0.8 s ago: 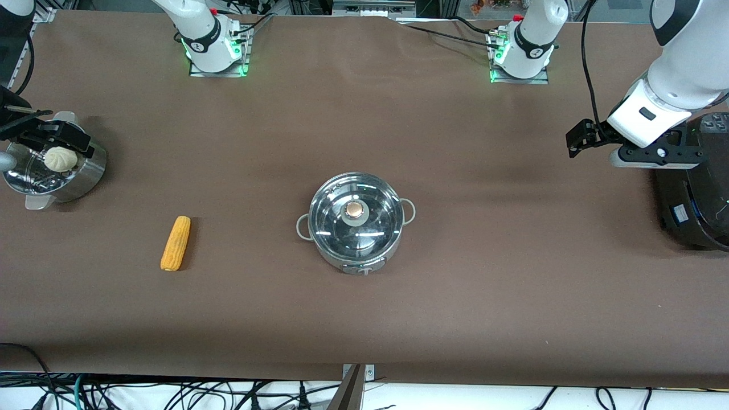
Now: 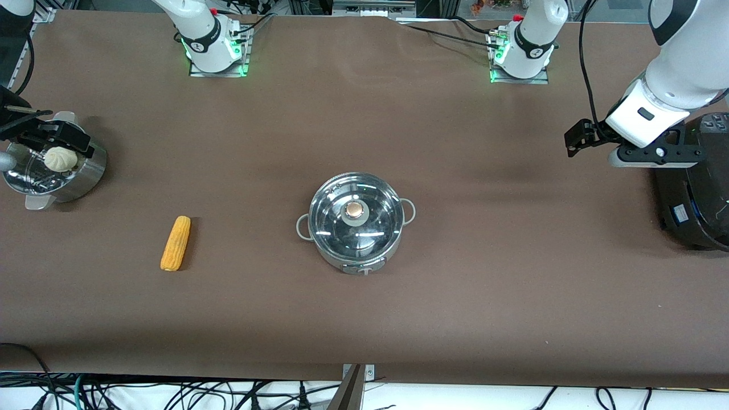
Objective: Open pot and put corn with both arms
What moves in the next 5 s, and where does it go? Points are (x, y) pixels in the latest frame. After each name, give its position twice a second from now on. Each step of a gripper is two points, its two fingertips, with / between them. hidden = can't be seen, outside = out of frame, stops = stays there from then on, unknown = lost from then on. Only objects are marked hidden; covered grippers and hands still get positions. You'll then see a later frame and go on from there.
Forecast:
yellow corn cob: (175, 243) (175, 243) (175, 243) (175, 243) (175, 243) (175, 243) (175, 243) (176, 241) (176, 237) (163, 214) (252, 198)
glass pot lid with knob: (355, 215) (355, 215) (355, 215) (355, 215) (355, 215) (355, 215) (355, 215) (355, 215) (356, 215) (397, 208) (496, 214)
robot's left gripper: (570, 152)/(615, 153) (569, 152)/(614, 153) (569, 153)/(614, 153) (546, 154)/(591, 157) (424, 186)/(464, 199) (348, 204)/(382, 220) (339, 207)/(371, 223) (340, 208)/(366, 221) (343, 210)/(359, 218) (367, 190)/(386, 198) (499, 208)/(521, 214)
robot's right gripper: (44, 148)/(89, 154) (44, 148)/(89, 154) (44, 148)/(89, 154) (45, 149)/(90, 155) (104, 197)/(143, 201) (139, 232)/(172, 235) (151, 238)/(180, 242) (167, 242)/(183, 244) (173, 238)/(183, 239) (148, 213)/(159, 213) (240, 198)/(252, 200)

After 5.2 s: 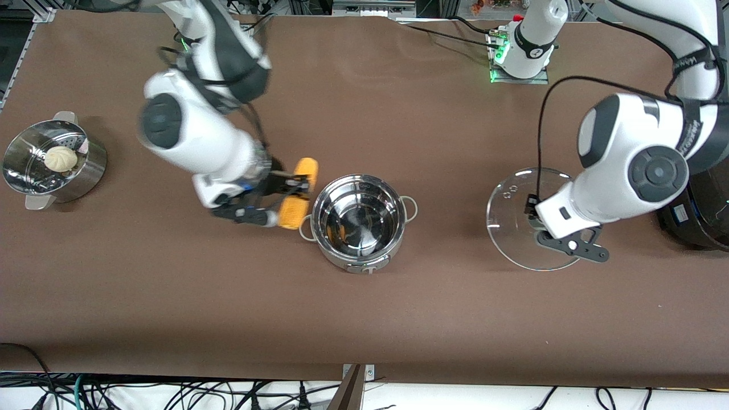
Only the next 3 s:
yellow corn cob: (298, 194) (333, 206) (357, 216) (362, 228) (367, 222) stops
robot's left gripper: (531, 215)/(552, 221) (528, 223)/(545, 228) (527, 212)/(557, 220) (561, 184)/(604, 192) (571, 165)/(617, 168) (583, 168)/(629, 169) (598, 166)/(644, 169)
robot's right gripper: (294, 194)/(306, 196) (334, 207)/(345, 208) (351, 212)/(366, 214) (287, 223)/(323, 224) (128, 204)/(168, 208) (83, 195)/(123, 200) (83, 153)/(124, 159)

